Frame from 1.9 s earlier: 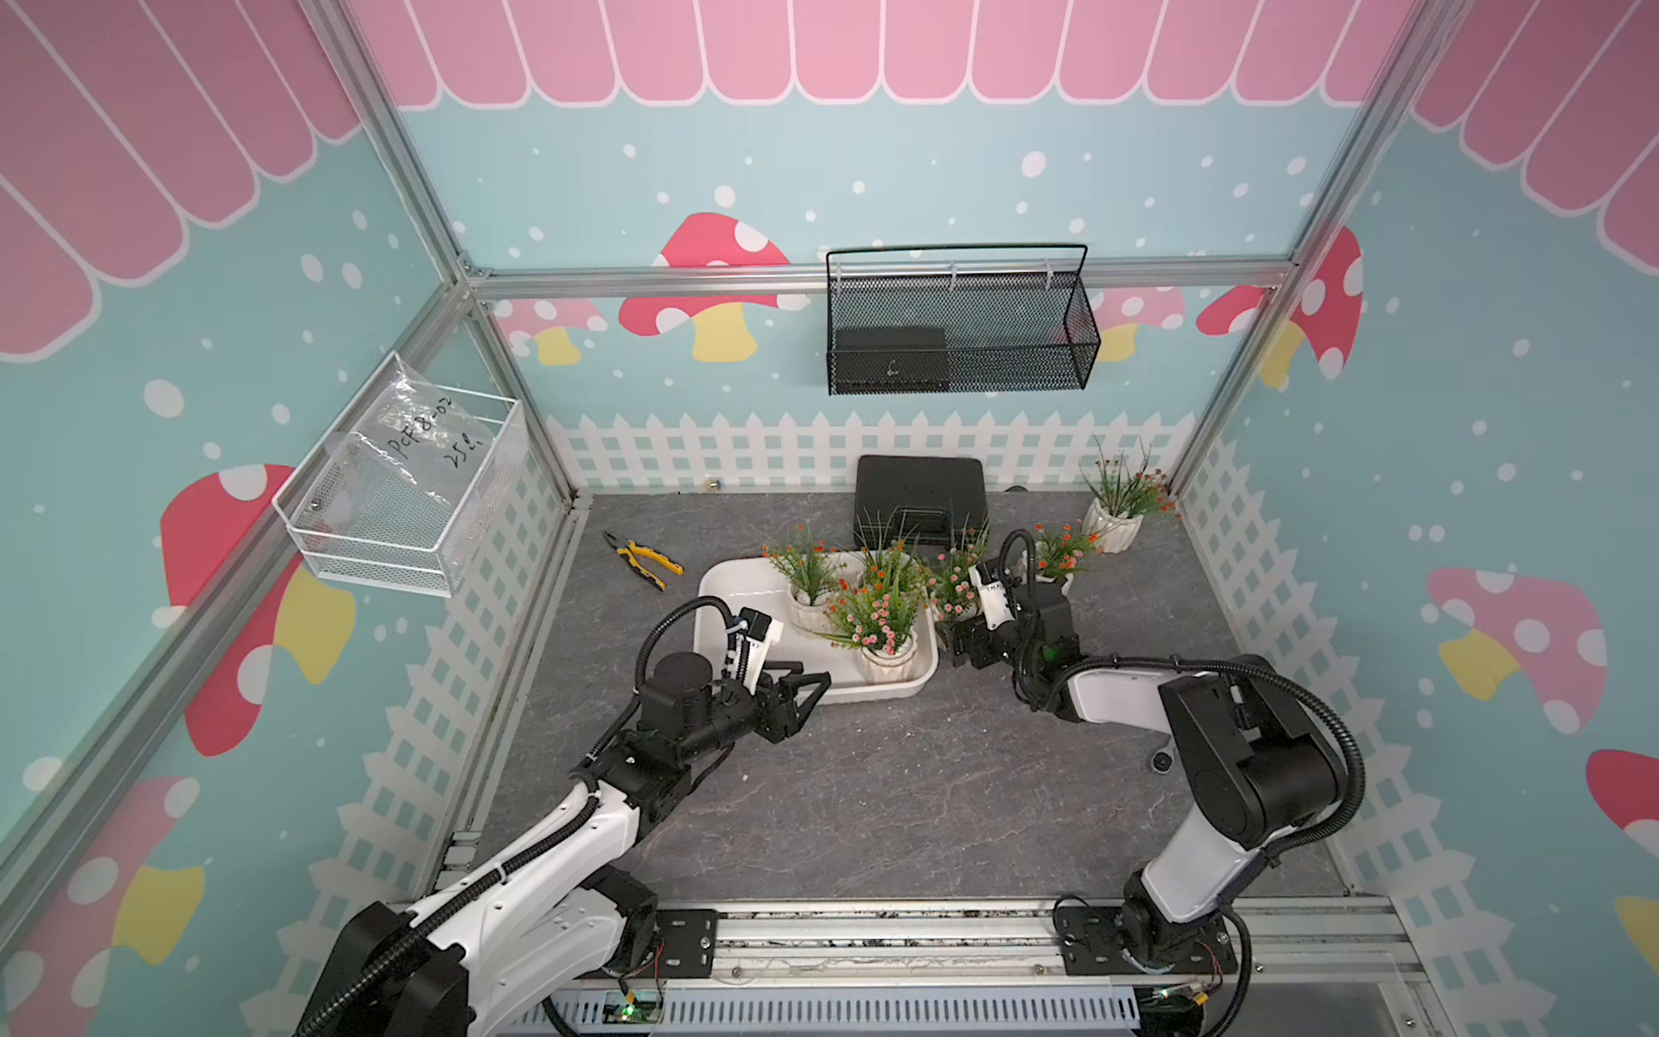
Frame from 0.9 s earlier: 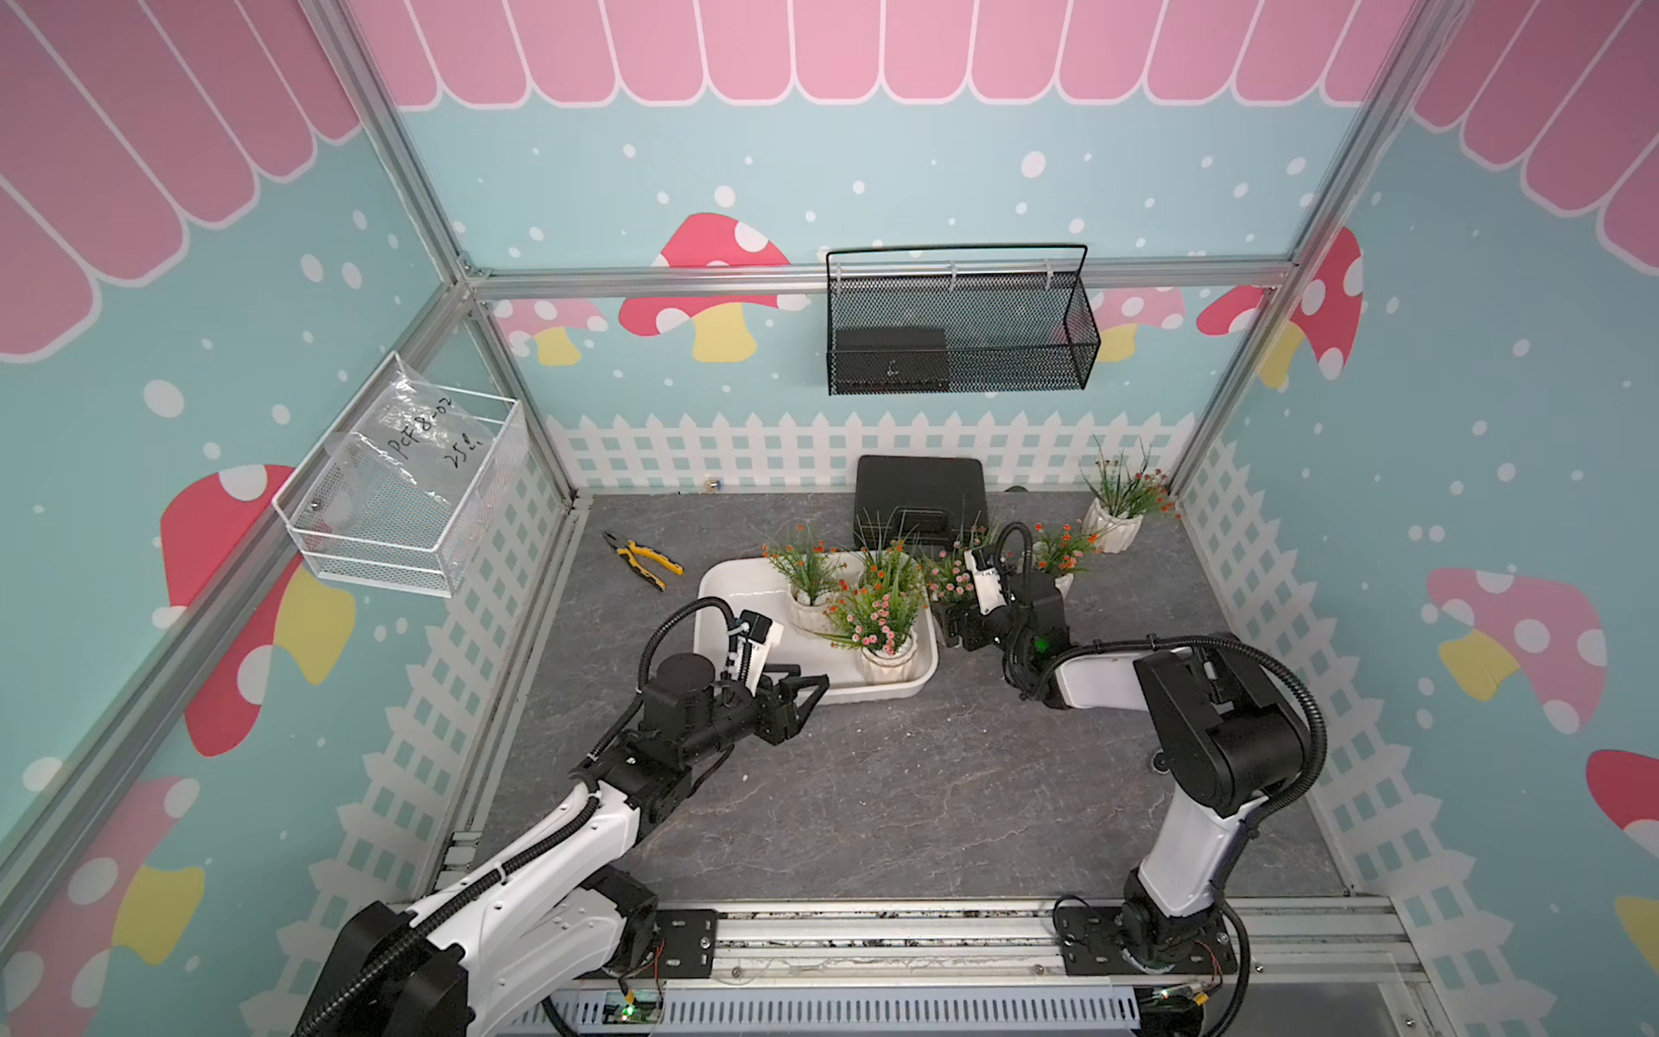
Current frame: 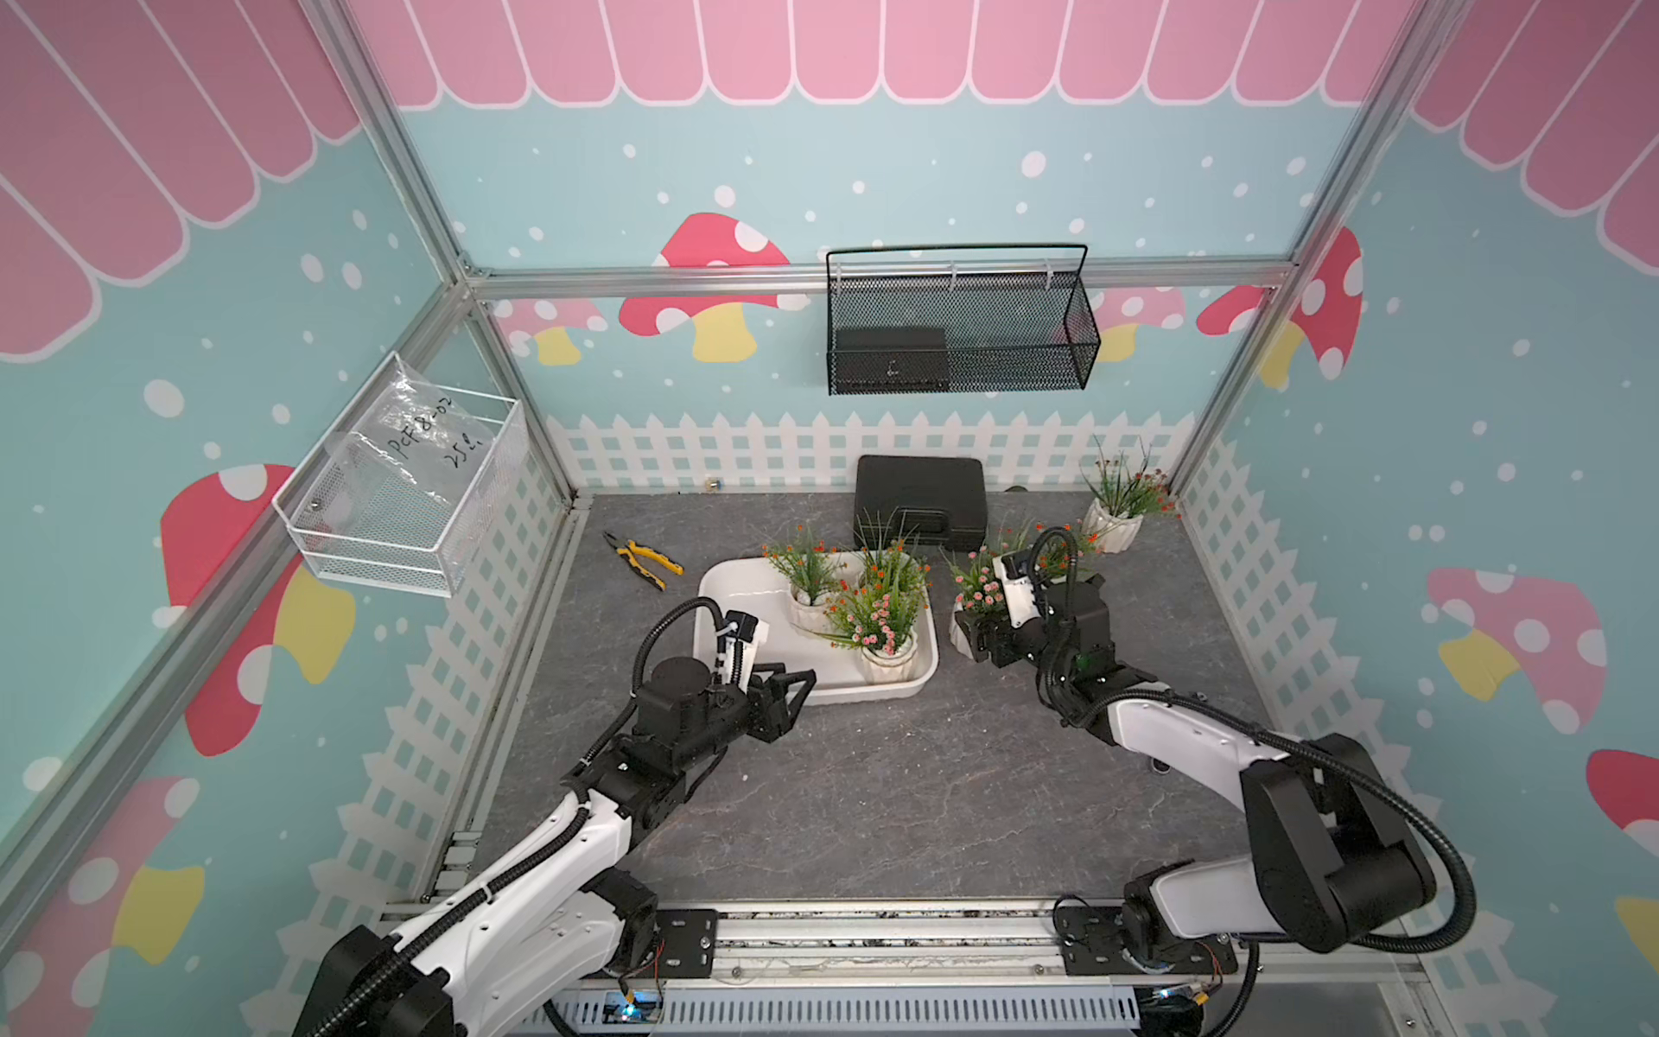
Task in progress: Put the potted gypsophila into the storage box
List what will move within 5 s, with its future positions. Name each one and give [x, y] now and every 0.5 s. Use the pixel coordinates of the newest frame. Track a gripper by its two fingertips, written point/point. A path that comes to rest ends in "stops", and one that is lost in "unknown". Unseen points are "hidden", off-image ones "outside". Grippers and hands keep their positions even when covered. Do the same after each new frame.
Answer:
potted gypsophila with pink flowers: [980, 607] [995, 627] [931, 661] [868, 672] [809, 648] [801, 637] [797, 629] [796, 632] [801, 637] stops
robot's left gripper: [786, 666]/[815, 680] [775, 672]/[805, 678] [735, 677]/[764, 672] [714, 680]/[744, 673] stops
robot's right gripper: [959, 614]/[1007, 596] [974, 633]/[1022, 611] [916, 683]/[955, 644] [842, 690]/[877, 644] [791, 664]/[831, 621] [779, 650]/[823, 614] [778, 637]/[825, 607] [777, 636]/[825, 610] [784, 641]/[835, 619] [779, 642]/[835, 619] [810, 621]/[864, 594]

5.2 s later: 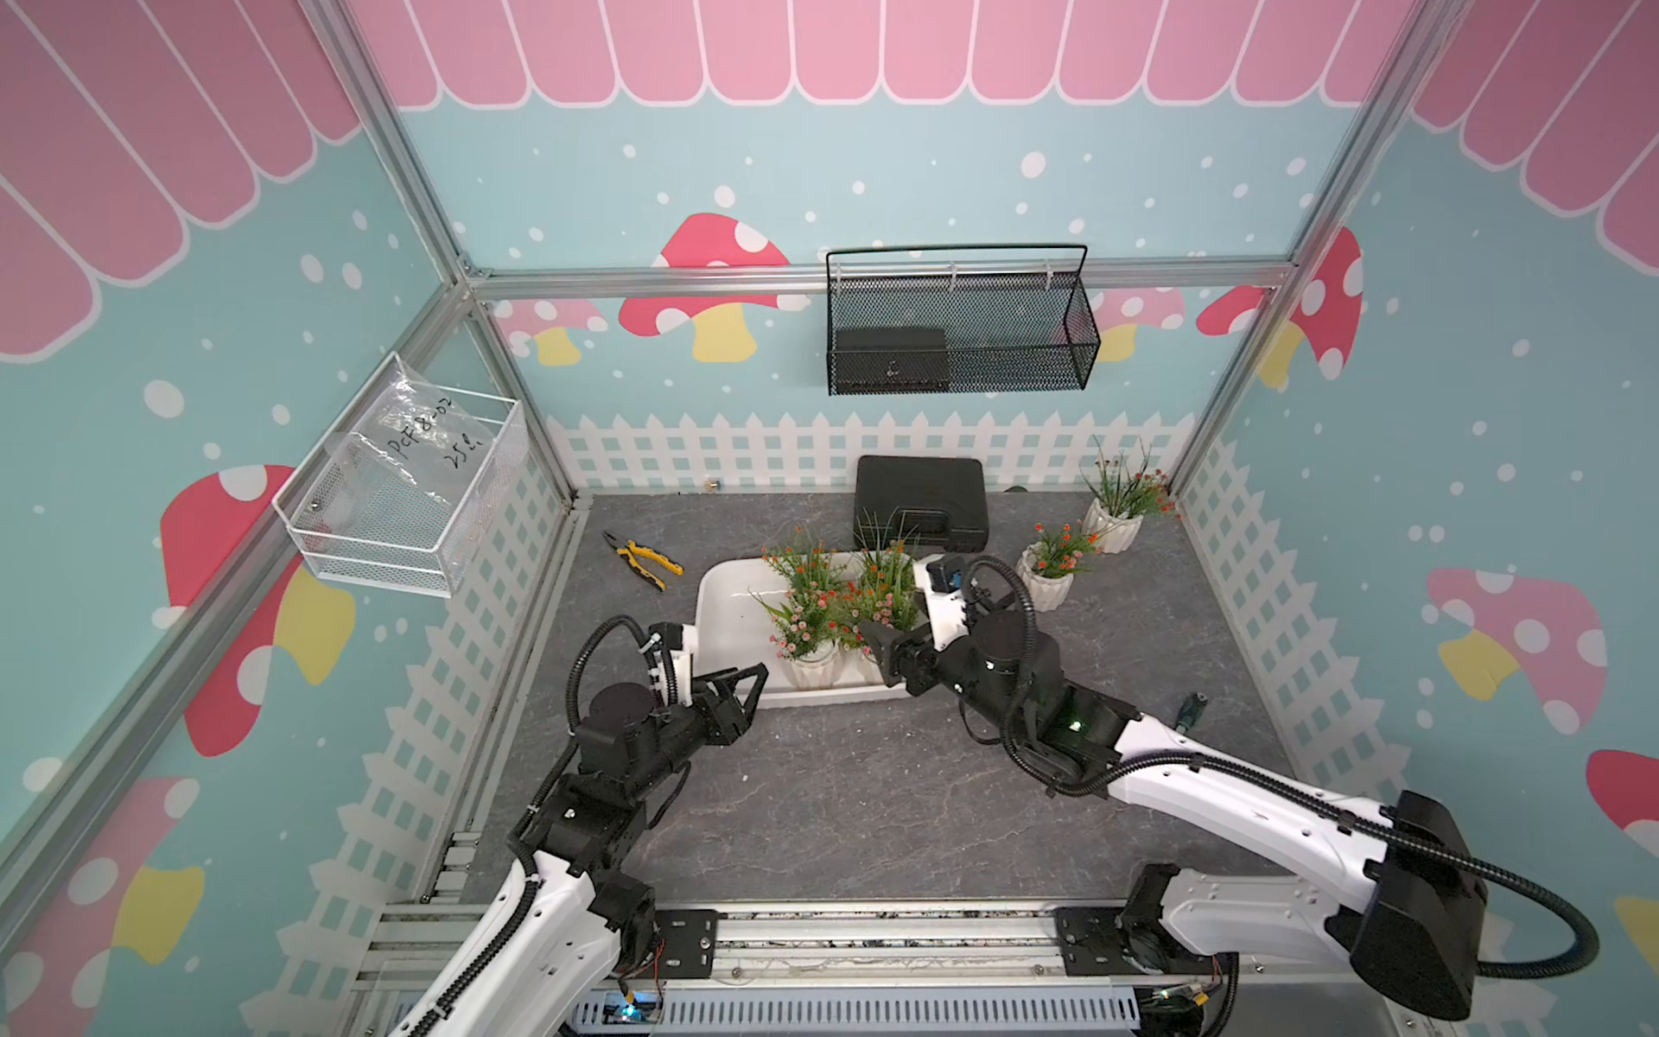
potted gypsophila with orange flowers: [1047, 573] [1047, 573] [1047, 573] [1047, 573] [1047, 573] [1047, 573] [1047, 573] [1041, 574] [1027, 581] [995, 607] [995, 609]
robot's left gripper: [738, 670]/[766, 673] [822, 669]/[851, 683] [889, 641]/[919, 661] [922, 635]/[950, 656] [933, 630]/[960, 654] [932, 629]/[959, 654] [923, 627]/[951, 651] [918, 628]/[946, 651] [908, 624]/[941, 648] [932, 610]/[972, 649] [959, 599]/[989, 653]
robot's right gripper: [863, 623]/[913, 599] [1020, 597]/[1065, 599] [1081, 612]/[1124, 631] [1099, 607]/[1137, 630] [1117, 576]/[1135, 590] [1102, 567]/[1106, 571] [1083, 552]/[1084, 553] [1059, 541]/[1060, 541] [1035, 553]/[1036, 553] [1017, 587]/[1018, 587] [1063, 593]/[1069, 594]

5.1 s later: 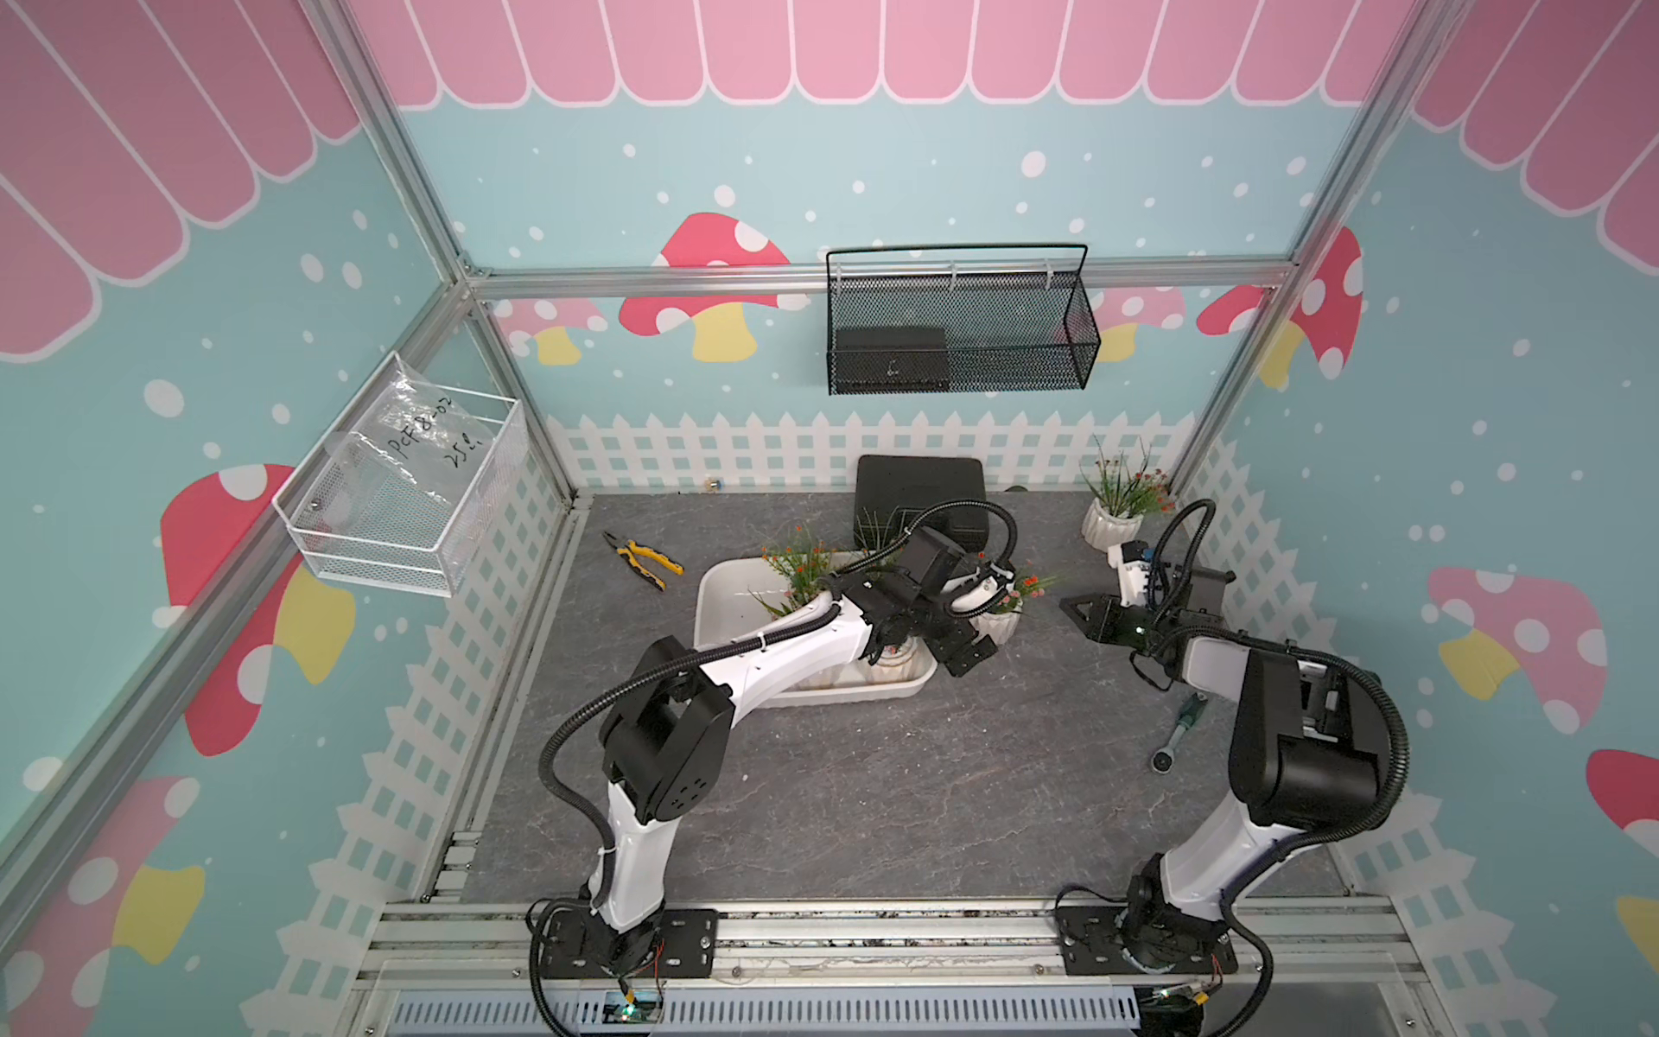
potted gypsophila with orange flowers: [995, 609] [995, 609] [995, 609] [995, 609] [995, 609] [996, 610] [999, 611] [996, 603] [972, 575] [874, 548] [763, 537]
robot's left gripper: [961, 596]/[989, 652] [968, 583]/[988, 640] [970, 568]/[988, 622] [977, 574]/[994, 627] [988, 572]/[1006, 623] [991, 575]/[1008, 621] [996, 579]/[1012, 622] [994, 561]/[1015, 607] [963, 520]/[995, 572] [853, 518]/[896, 561] [723, 518]/[777, 545]
robot's right gripper: [1062, 603]/[1068, 604] [1066, 602]/[1073, 603] [1068, 603]/[1075, 604] [1069, 601]/[1076, 602] [1069, 599]/[1076, 601] [1067, 605]/[1074, 606] [1076, 610]/[1085, 612] [1092, 615]/[1102, 617] [1084, 617]/[1093, 616] [1012, 639]/[1019, 633] [966, 614]/[972, 606]

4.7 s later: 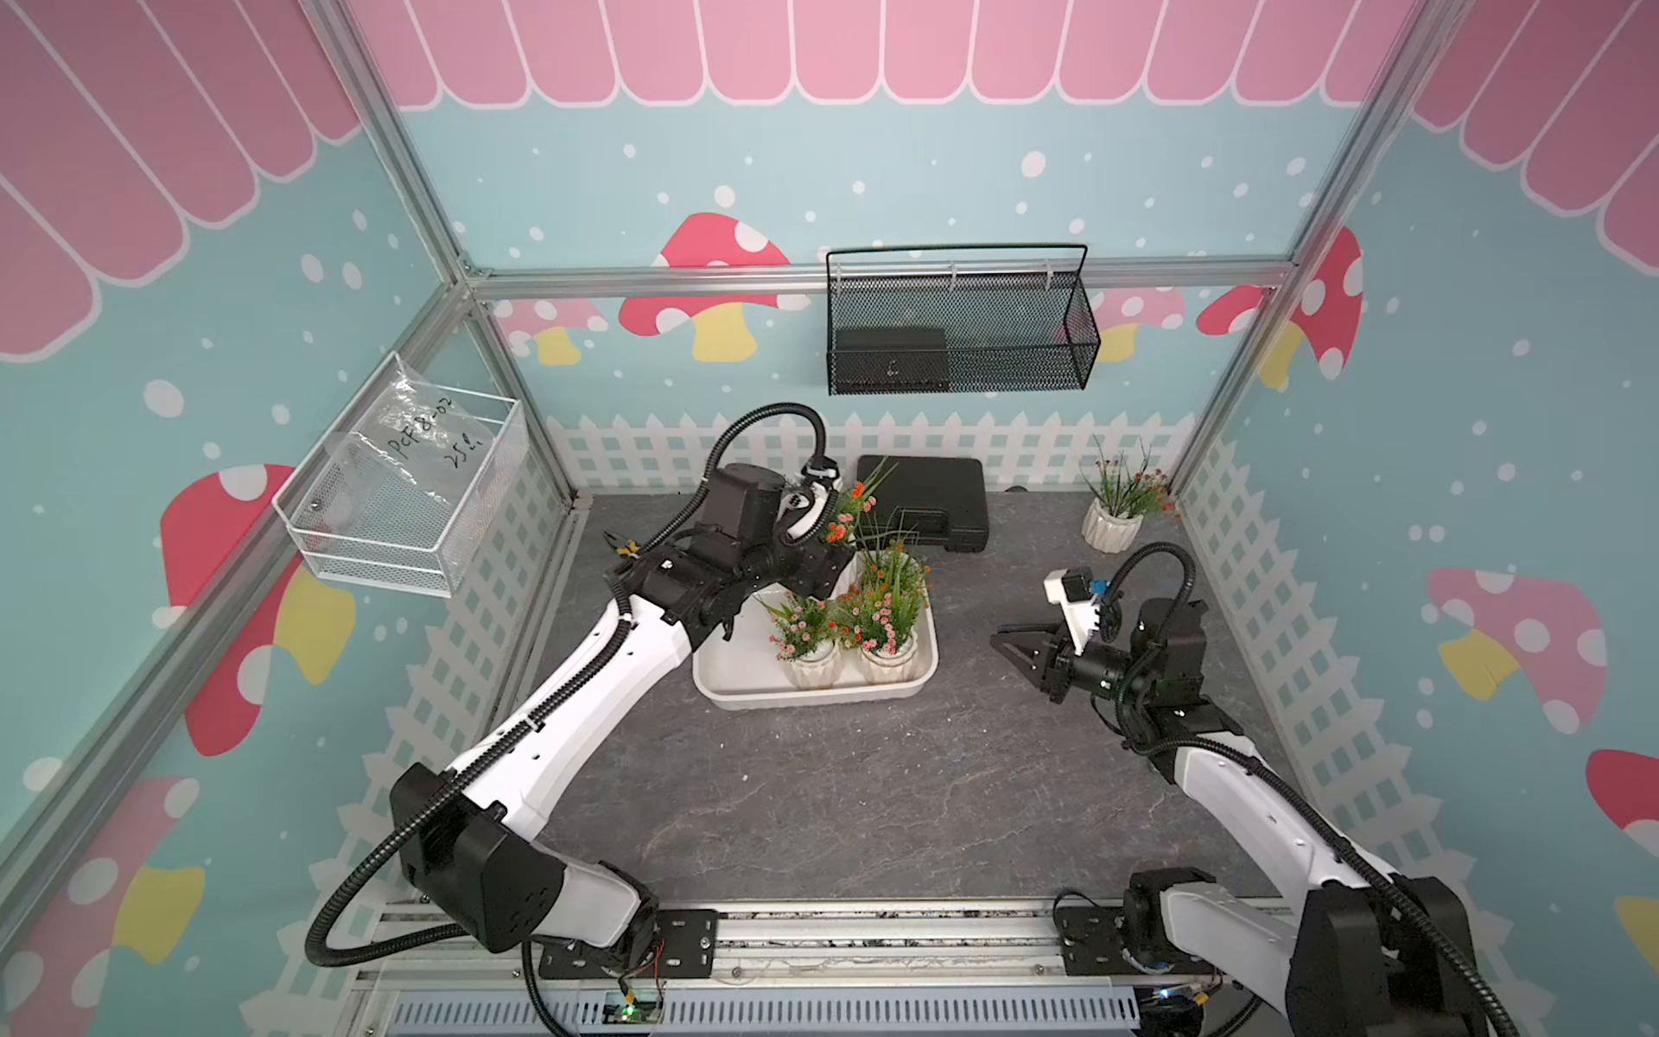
potted gypsophila with orange flowers: [829, 539] [747, 538] [727, 549] [735, 567] [744, 583] stops
robot's left gripper: [799, 517]/[847, 554] [702, 517]/[757, 539] [676, 524]/[730, 541] [706, 551]/[755, 567] [725, 559]/[771, 574] [727, 566]/[772, 581] [726, 567]/[772, 583] [722, 577]/[771, 592] [701, 580]/[758, 599] [688, 580]/[753, 592] [748, 618]/[807, 641]
robot's right gripper: [991, 638]/[998, 630] [963, 613]/[969, 605] [961, 609]/[968, 601] [961, 612]/[968, 605] [960, 614]/[968, 607] [960, 616]/[968, 609] [961, 612]/[970, 604] [968, 609]/[979, 601] [998, 596]/[1017, 589] [1065, 577]/[1111, 581] [1115, 563]/[1176, 576]

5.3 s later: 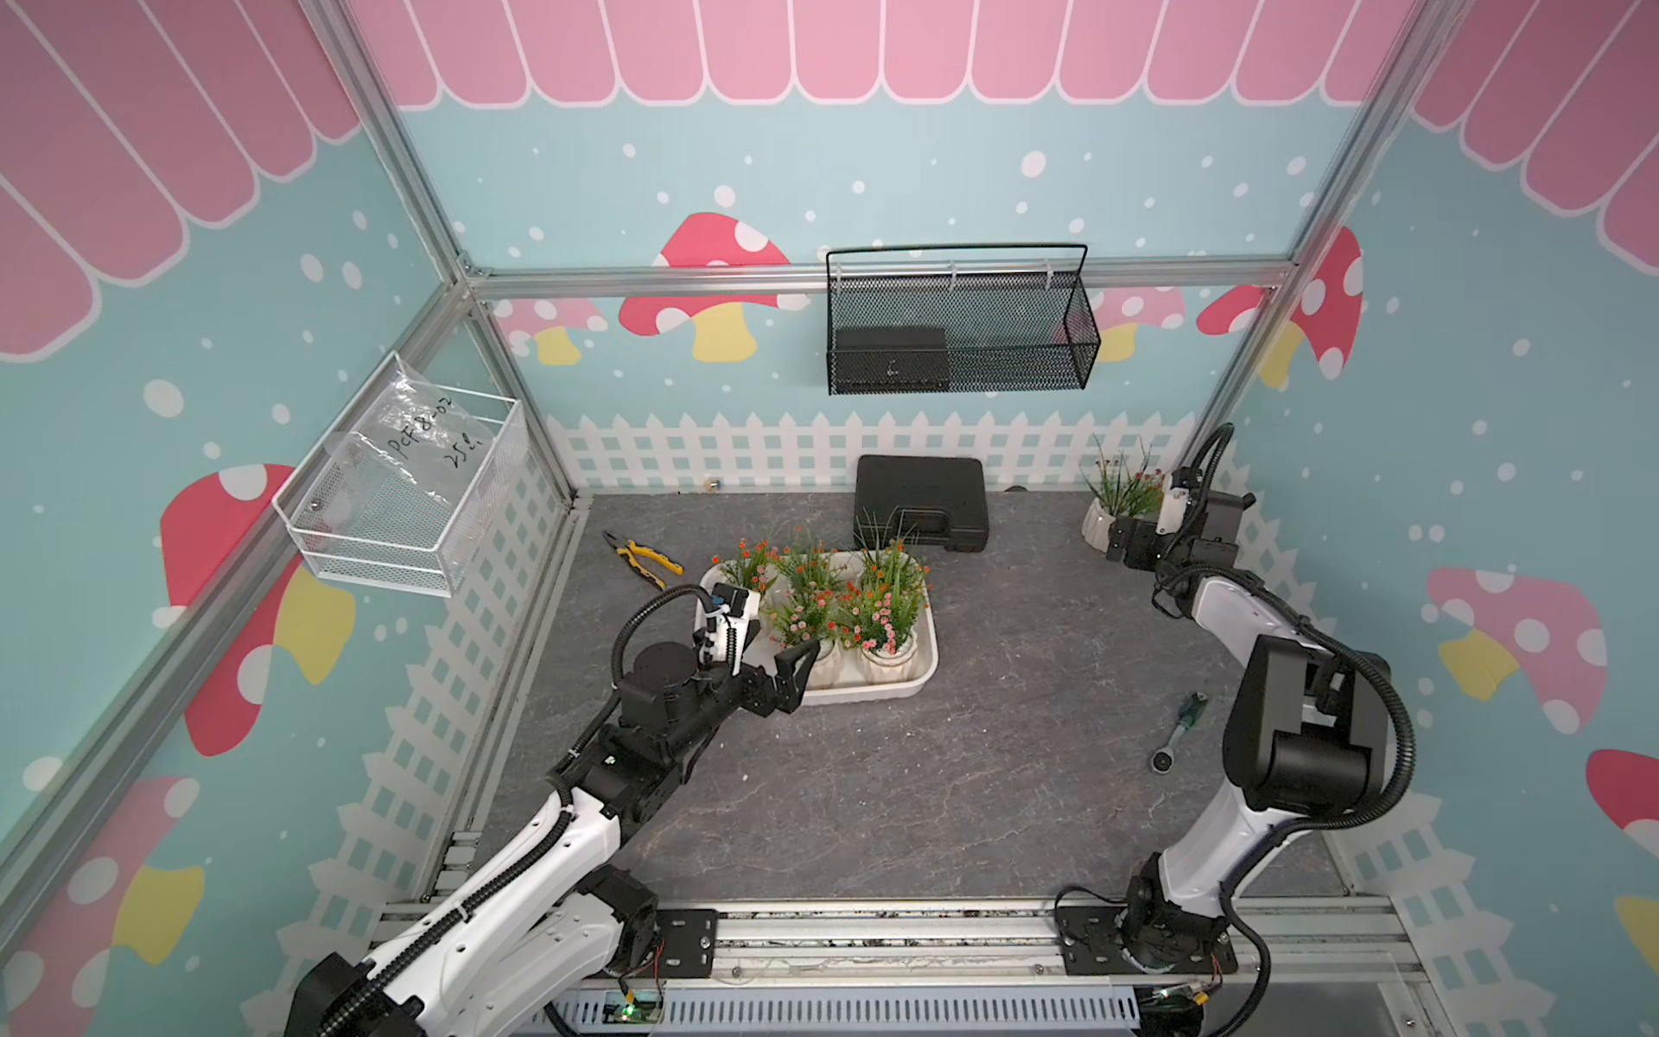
potted gypsophila with red flowers: [1115, 511] [1115, 511] [1115, 511] [1112, 511] [1109, 514] [1108, 528] [1107, 542] [1086, 570] [1068, 594] [1003, 609] [840, 633]
robot's left gripper: [761, 622]/[818, 649] [777, 629]/[829, 664] [792, 635]/[841, 670] [798, 640]/[845, 675] [796, 639]/[844, 676] [798, 643]/[845, 680] [784, 638]/[835, 673] [768, 643]/[821, 665] [725, 673]/[781, 682] [690, 708]/[742, 700] [668, 720]/[701, 698]
robot's right gripper: [1114, 528]/[1174, 539] [1109, 524]/[1167, 536] [1099, 528]/[1153, 539] [1093, 523]/[1145, 533] [1092, 504]/[1142, 515] [1093, 503]/[1141, 513] [1091, 533]/[1140, 542] [1068, 561]/[1121, 566] [1048, 583]/[1103, 576] [984, 606]/[1027, 578] [824, 644]/[855, 593]

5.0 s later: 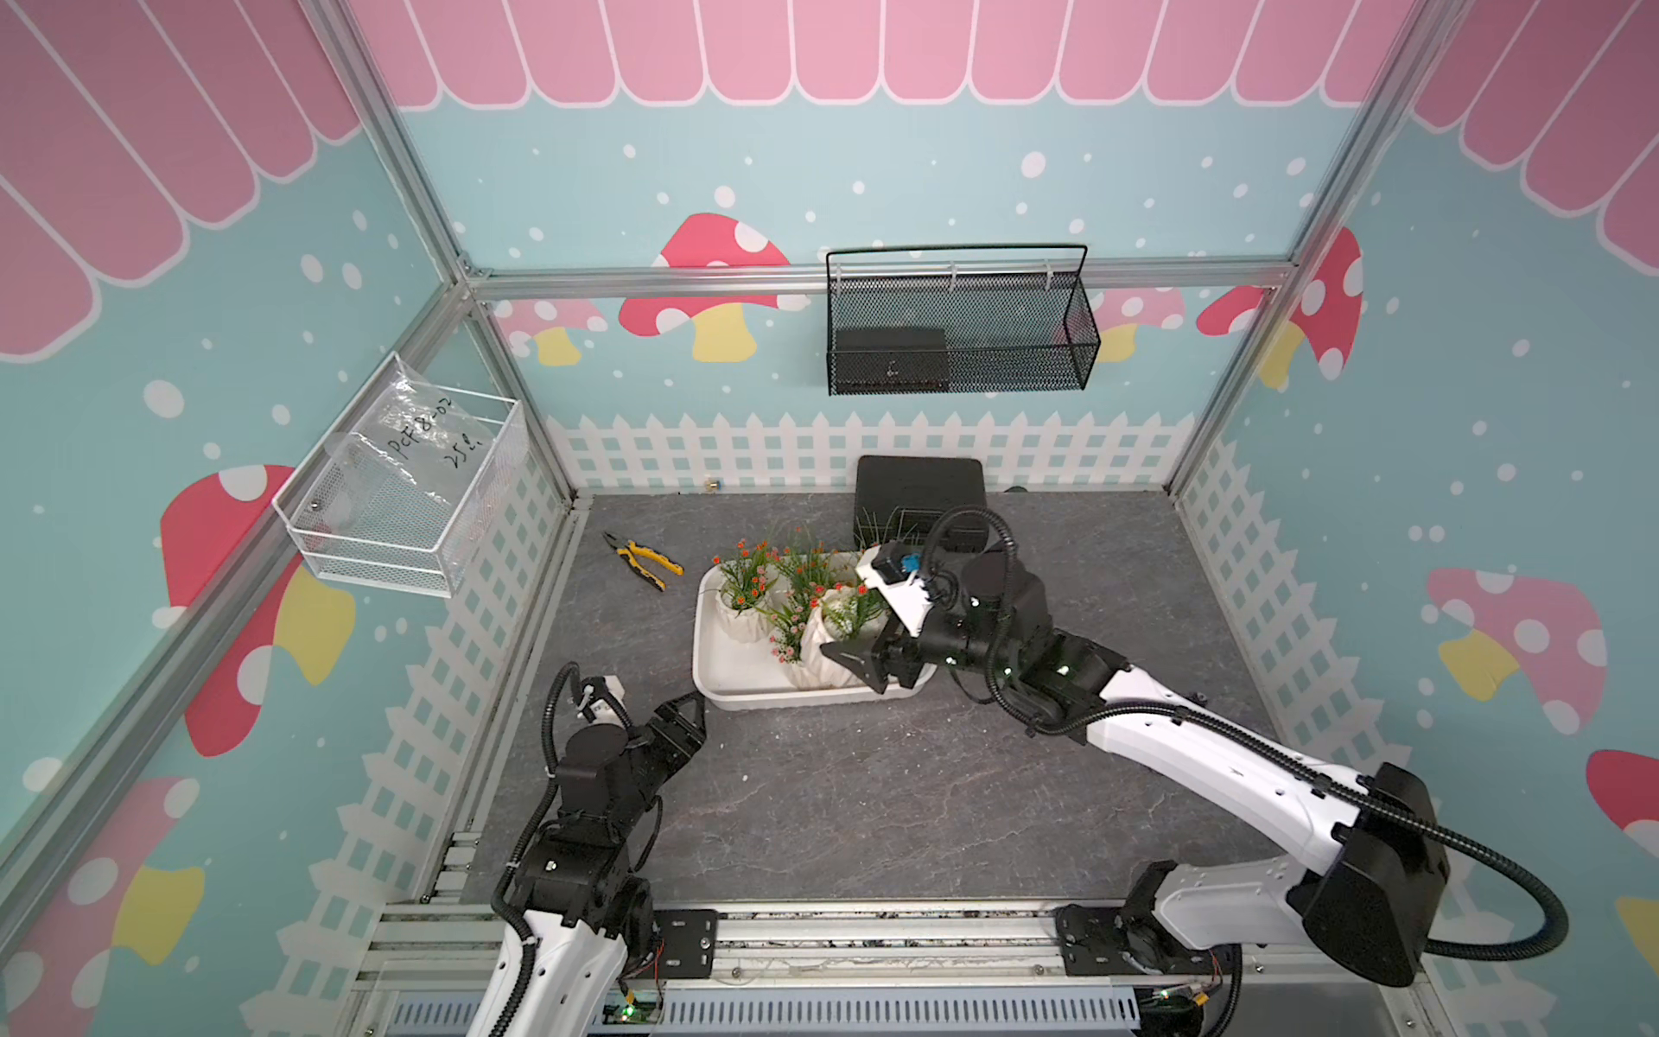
potted gypsophila with red flowers: [840, 633] [736, 635] [728, 635] [726, 643] [731, 648] stops
robot's left gripper: [668, 720]/[701, 698] [657, 709]/[680, 684] [656, 707]/[681, 680] [653, 700]/[681, 673] [652, 699]/[681, 671] [649, 697]/[680, 668] [636, 666]/[671, 638] [585, 650]/[637, 624] [595, 640]/[654, 623] [607, 629]/[666, 616] [614, 623]/[678, 612]
robot's right gripper: [823, 644]/[855, 593] [715, 655]/[753, 607] [704, 641]/[748, 603] [706, 647]/[750, 611] [707, 652]/[752, 621] [709, 658]/[757, 625] [757, 563]/[825, 527] [1011, 545]/[1078, 536] [1073, 607]/[1141, 604] [1074, 629]/[1140, 626] [1066, 629]/[1131, 622]

